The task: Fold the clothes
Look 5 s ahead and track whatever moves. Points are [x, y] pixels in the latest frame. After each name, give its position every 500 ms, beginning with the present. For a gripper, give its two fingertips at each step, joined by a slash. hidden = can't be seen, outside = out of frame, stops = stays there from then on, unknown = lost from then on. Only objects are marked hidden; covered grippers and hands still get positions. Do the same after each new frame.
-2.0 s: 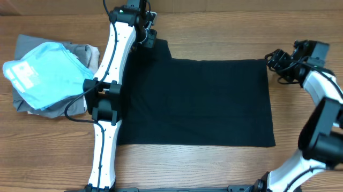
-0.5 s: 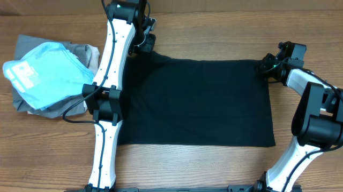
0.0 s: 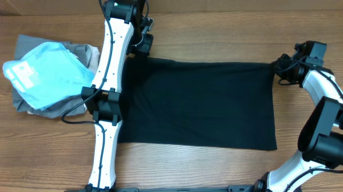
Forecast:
black t-shirt: [194, 103] [193, 105] [192, 108] [192, 111] [192, 114] [192, 116] [192, 117] stops
robot's left gripper: [142, 54]/[143, 54] [138, 56]/[138, 56] [138, 73]/[138, 73] [139, 91]/[139, 91] [134, 96]/[134, 96] [131, 110]/[131, 110] [130, 105]/[130, 105] [129, 106]/[129, 106] [119, 106]/[130, 108] [114, 89]/[127, 90] [109, 64]/[129, 65]
robot's right gripper: [275, 68]/[275, 68] [270, 76]/[270, 76] [267, 83]/[267, 83] [277, 89]/[277, 89] [275, 97]/[275, 97] [279, 104]/[279, 104] [279, 107]/[279, 107] [283, 115]/[283, 115] [280, 118]/[292, 126] [279, 113]/[290, 122] [277, 118]/[279, 120]

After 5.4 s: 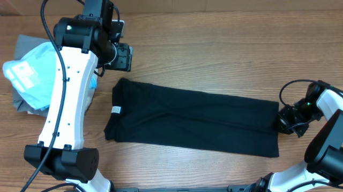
black t-shirt: [191, 119] [191, 119] [191, 119] [191, 119] [191, 119] [193, 118] [204, 115] [197, 115] [193, 115] [189, 115] [189, 115]
robot's left gripper: [109, 63]/[129, 64] [109, 63]/[129, 64] [108, 62]/[130, 64] [104, 59]/[125, 60] stops
robot's right gripper: [276, 130]/[277, 132] [278, 112]/[291, 124] [277, 119]/[293, 132] [271, 123]/[283, 134] [271, 128]/[272, 130] [271, 125]/[271, 125] [286, 113]/[286, 113] [256, 109]/[256, 110] [229, 106]/[234, 108] [254, 105]/[254, 105] [248, 108]/[248, 108]

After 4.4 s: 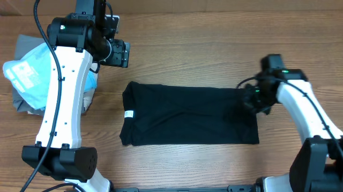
black t-shirt: [189, 115] [189, 115] [189, 115] [189, 115] [189, 115] [189, 115] [189, 115] [189, 115] [189, 116] [182, 116] [171, 116]
robot's right gripper: [243, 106]/[244, 107] [255, 111]/[255, 111] [225, 100]/[225, 100] [241, 121]/[241, 121] [217, 115]/[217, 115] [252, 101]/[265, 112] [246, 111]/[255, 118] [245, 113]/[252, 118] [248, 116]/[249, 117] [230, 118]/[230, 118] [204, 120]/[204, 120]

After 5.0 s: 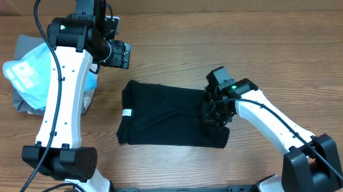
black t-shirt: [171, 116] [165, 116] [165, 116] [165, 116] [166, 116] [162, 118] stops
robot's right gripper: [204, 120]/[204, 120] [187, 115]/[187, 115] [182, 114]/[186, 114] [175, 118]/[180, 117] [196, 100]/[197, 100] [174, 110]/[174, 110] [197, 111]/[198, 111] [186, 146]/[189, 145] [191, 149]/[191, 148] [170, 107]/[172, 107] [170, 91]/[171, 91]

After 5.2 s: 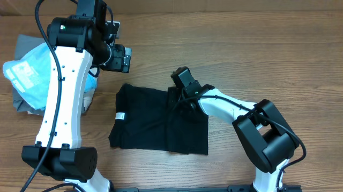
black t-shirt: [160, 120] [160, 122] [161, 122] [162, 122] [163, 123] [163, 123] [163, 123] [164, 123] [166, 124] [153, 120] [154, 120]
robot's left gripper: [103, 64]/[128, 66] [102, 64]/[128, 66] [97, 65]/[127, 66] [96, 69]/[126, 70] [95, 93]/[122, 89] [108, 120]/[129, 114] [118, 116]/[136, 112] [132, 117]/[147, 117] [134, 122]/[142, 122] [128, 123]/[128, 123] [145, 102]/[146, 102]
robot's right gripper: [171, 97]/[171, 97] [190, 110]/[190, 109] [178, 152]/[179, 151] [183, 153]/[183, 153] [182, 122]/[197, 113] [200, 109]/[216, 106] [200, 108]/[216, 105] [200, 108]/[215, 105] [201, 108]/[215, 106] [205, 106]/[218, 104] [220, 100]/[233, 100]

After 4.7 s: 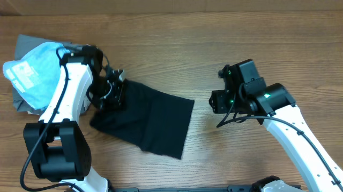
black t-shirt: [146, 117] [159, 122] [172, 128] [184, 133] [189, 136] stops
robot's left gripper: [125, 105]/[125, 105] [165, 103]/[166, 104] [180, 115]/[183, 117] [190, 127]/[192, 128] [181, 131]/[189, 134] [160, 116]/[177, 119] [161, 128]/[180, 130] [165, 151]/[183, 151] [175, 163]/[186, 163] [168, 145]/[180, 145] [183, 156]/[185, 156]
robot's right gripper: [211, 102]/[224, 101] [221, 99]/[234, 100] [222, 99]/[235, 100] [220, 97]/[235, 98] [219, 93]/[233, 94] [212, 105]/[221, 106] [218, 139]/[221, 140] [219, 131]/[226, 132] [223, 128]/[231, 130] [222, 125]/[230, 127] [223, 125]/[230, 127]

